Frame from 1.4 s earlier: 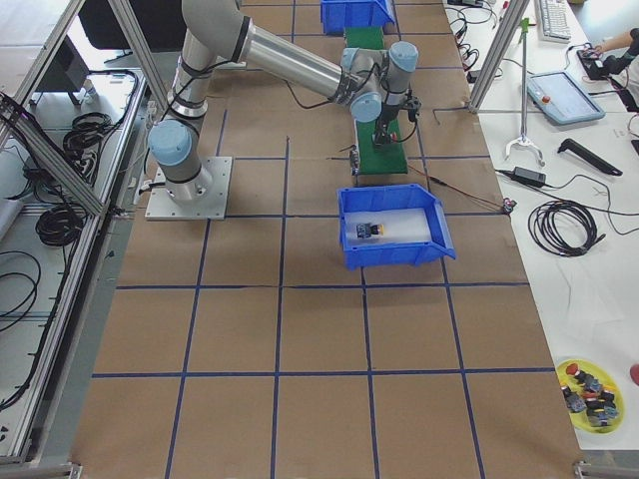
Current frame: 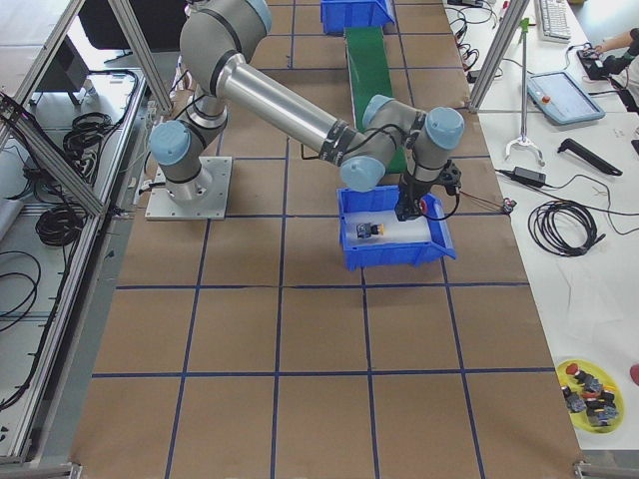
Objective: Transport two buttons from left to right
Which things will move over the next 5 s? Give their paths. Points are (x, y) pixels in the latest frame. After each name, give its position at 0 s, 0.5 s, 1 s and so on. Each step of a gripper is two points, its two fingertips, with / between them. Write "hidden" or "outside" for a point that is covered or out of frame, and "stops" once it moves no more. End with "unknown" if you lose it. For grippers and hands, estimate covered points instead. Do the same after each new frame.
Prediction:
red-capped push button: (410, 210) (413, 221) (411, 224) (410, 227) stops
robot's right gripper: (400, 208)/(402, 220) (403, 220)/(405, 232) (401, 226)/(403, 238) (402, 221)/(404, 239) (407, 204)/(412, 231) (400, 164)/(406, 191) (386, 95)/(389, 118) (356, 55)/(357, 74) (341, 61)/(339, 80) stops

